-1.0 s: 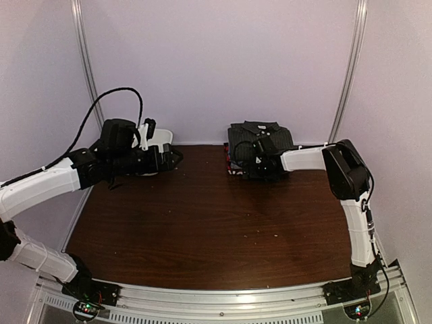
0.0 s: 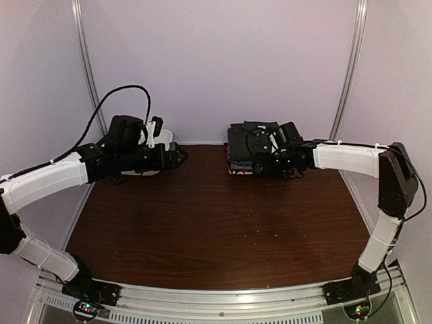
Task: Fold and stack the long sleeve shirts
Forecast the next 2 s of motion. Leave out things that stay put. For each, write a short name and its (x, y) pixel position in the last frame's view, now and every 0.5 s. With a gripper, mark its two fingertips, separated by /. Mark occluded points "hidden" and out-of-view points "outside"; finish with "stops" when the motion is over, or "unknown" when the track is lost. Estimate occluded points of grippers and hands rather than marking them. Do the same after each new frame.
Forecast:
left gripper: (188, 155)/(183, 161) (181, 154)/(173, 162) (170, 155)/(161, 167) (165, 157)/(156, 171) (165, 158)/(156, 171)
right gripper: (254, 167)/(254, 157) (283, 168)/(277, 154) (307, 167)/(298, 149) (310, 170)/(301, 151) (310, 171)/(301, 152)

